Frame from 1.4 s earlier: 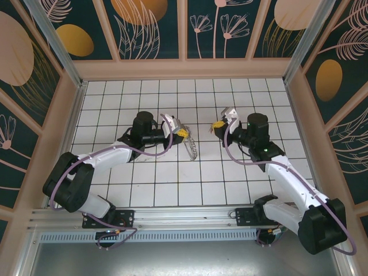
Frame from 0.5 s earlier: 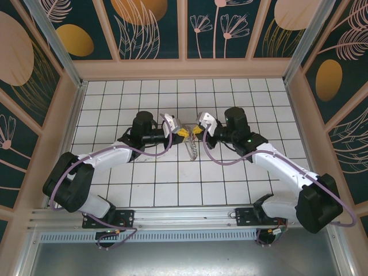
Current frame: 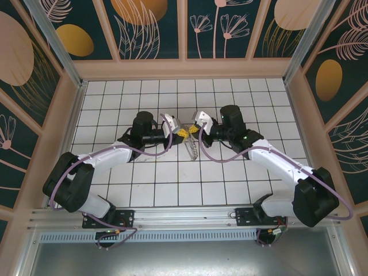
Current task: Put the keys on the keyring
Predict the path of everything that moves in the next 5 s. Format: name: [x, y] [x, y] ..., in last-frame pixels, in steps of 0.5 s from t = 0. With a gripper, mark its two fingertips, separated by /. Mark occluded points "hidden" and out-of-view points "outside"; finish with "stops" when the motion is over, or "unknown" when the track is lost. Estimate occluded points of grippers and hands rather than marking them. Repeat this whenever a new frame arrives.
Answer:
red-headed key: [190, 136] [190, 137] [191, 138] [191, 138] [190, 138] [189, 137] [190, 136] [191, 135] [192, 133] [194, 134] [196, 140]
robot's right gripper: [190, 131]/[190, 130] [193, 127]/[193, 127] [192, 132]/[192, 132] [190, 134]/[190, 133] [190, 133]/[190, 133] [189, 132]/[189, 132] [188, 132]/[188, 132] [191, 130]/[191, 130] [193, 128]/[193, 128] [196, 126]/[198, 124] [197, 135]/[199, 131]

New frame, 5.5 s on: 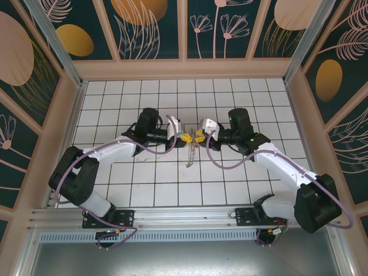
robot's left gripper: [191, 140]/[191, 141] [191, 140]/[191, 140] [191, 139]/[191, 140] [189, 135]/[190, 138] [190, 135]/[190, 139] [192, 132]/[192, 136] [192, 136]/[192, 136] [193, 139]/[193, 139] [194, 135]/[194, 135] stops

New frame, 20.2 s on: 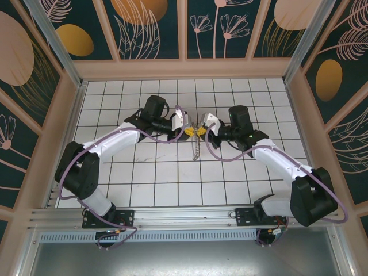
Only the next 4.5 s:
robot's right gripper: [198, 132]/[198, 132] [197, 132]/[197, 132] [197, 132]/[197, 132] [196, 133]/[196, 132] [198, 132]/[199, 130] [199, 130]/[200, 128] [203, 131]/[204, 128] [200, 136]/[201, 132] [198, 138]/[200, 133] [202, 138]/[204, 133]

